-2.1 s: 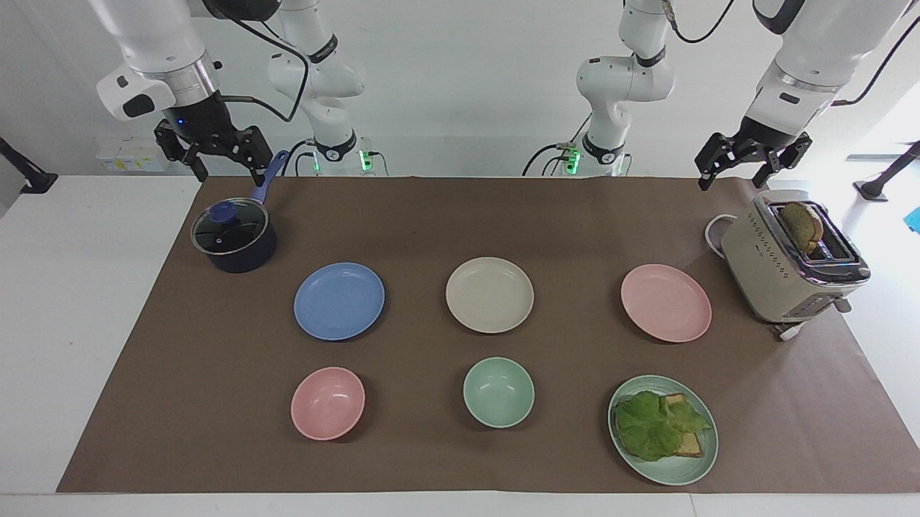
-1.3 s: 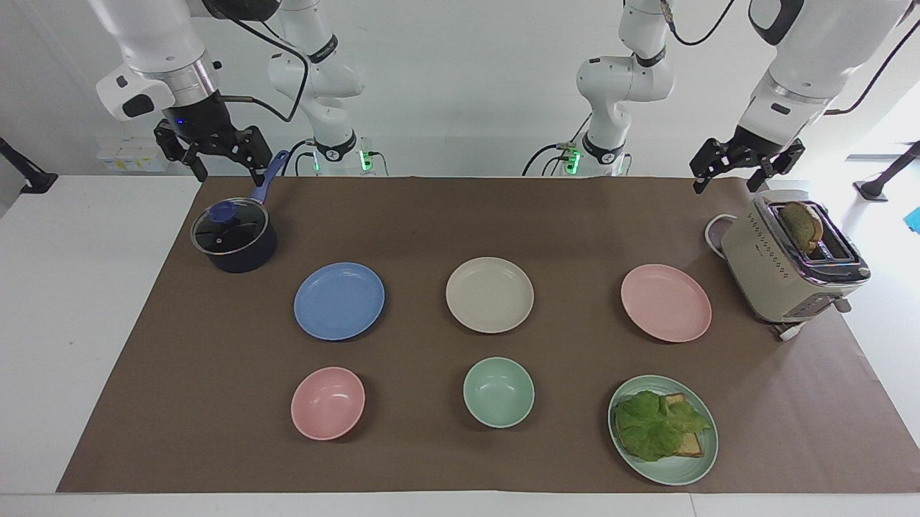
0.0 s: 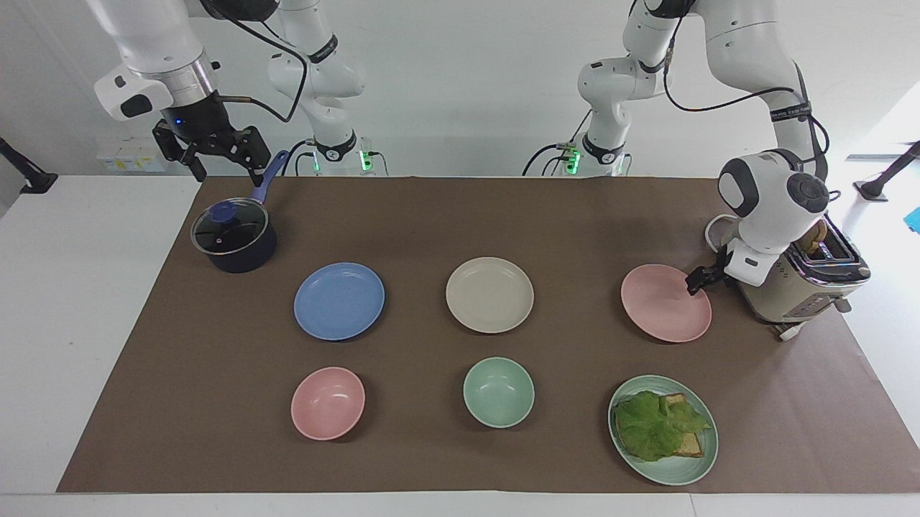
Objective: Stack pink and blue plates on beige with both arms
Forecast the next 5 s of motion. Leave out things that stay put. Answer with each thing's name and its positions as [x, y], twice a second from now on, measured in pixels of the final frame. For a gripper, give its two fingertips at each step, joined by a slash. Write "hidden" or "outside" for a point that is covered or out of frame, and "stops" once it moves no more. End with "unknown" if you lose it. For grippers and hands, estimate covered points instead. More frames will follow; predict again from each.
pink plate: [666, 303] [665, 303] [664, 299] [643, 286] [567, 280] [506, 282] [490, 287] stops
left gripper: [201, 181]/[259, 185] [200, 181]/[257, 185] [198, 181]/[256, 185] [198, 181]/[256, 185] [198, 181]/[256, 185] [198, 181]/[256, 185] [198, 181]/[256, 185] [198, 181]/[256, 185] [196, 181]/[253, 186] [195, 189]/[252, 194] [214, 236]/[268, 240]
right gripper: [690, 294]/[696, 284] [696, 294]/[699, 290] [698, 290]/[700, 286] [680, 274]/[683, 270] [603, 264]/[606, 259] [540, 264]/[542, 260] [525, 271]/[526, 267] [527, 276]/[528, 271] [527, 279]/[524, 269] [564, 277]/[565, 264] [645, 265]/[672, 255]

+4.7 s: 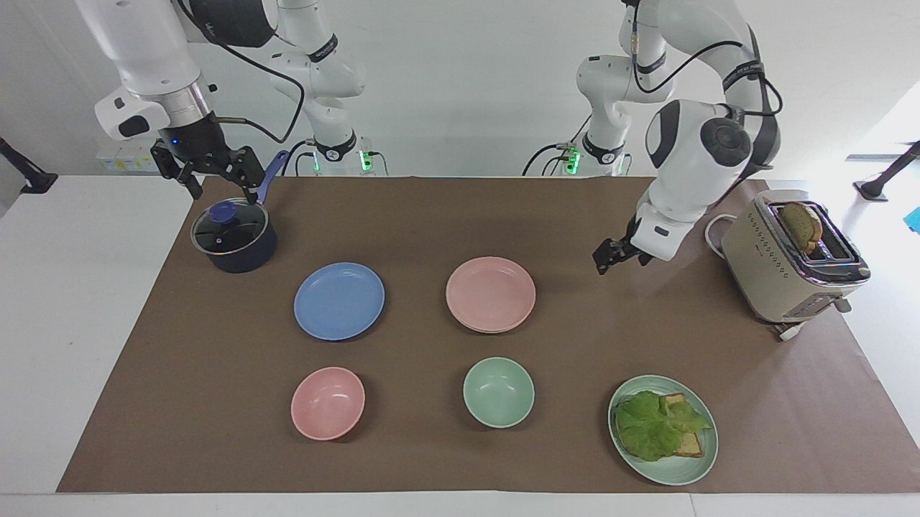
blue plate: [339, 300] [339, 300] [339, 300] [339, 300] [342, 308] [356, 304] [414, 284] [480, 285] [494, 291] stops
left gripper: [197, 197]/[253, 201] [223, 256]/[275, 259] [253, 303]/[300, 302] [274, 318]/[312, 315] [288, 316]/[308, 314] [308, 306]/[314, 304] [365, 288]/[371, 286] [432, 288]/[438, 287] [448, 293]/[454, 292] [447, 294]/[452, 293] [437, 295]/[454, 293]
right gripper: [601, 274]/[607, 260] [667, 260]/[705, 252] [703, 227]/[754, 224] [706, 218]/[761, 217] stops

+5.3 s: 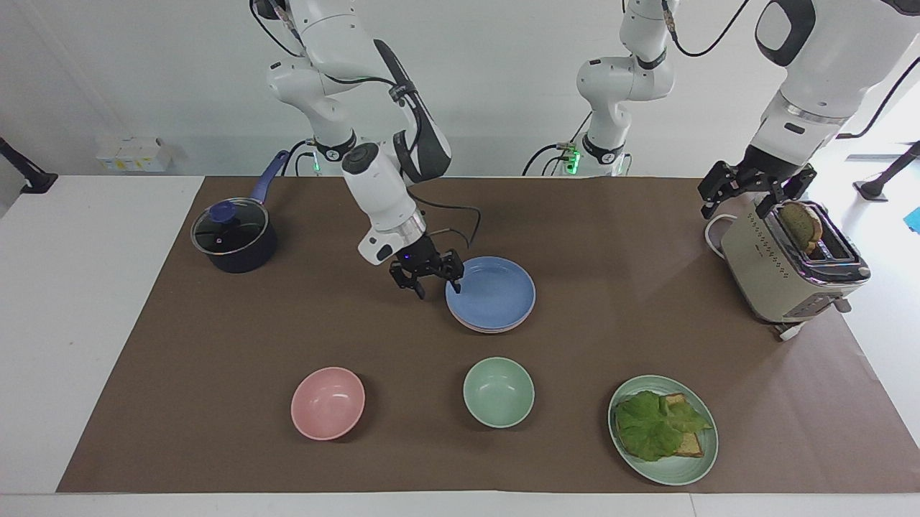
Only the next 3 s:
left gripper: [421, 297]/[459, 293] [301, 269]/[348, 269] [212, 207]/[263, 212] [186, 177]/[241, 185] [190, 180]/[246, 187] [194, 181]/[251, 186] [198, 181]/[257, 185]

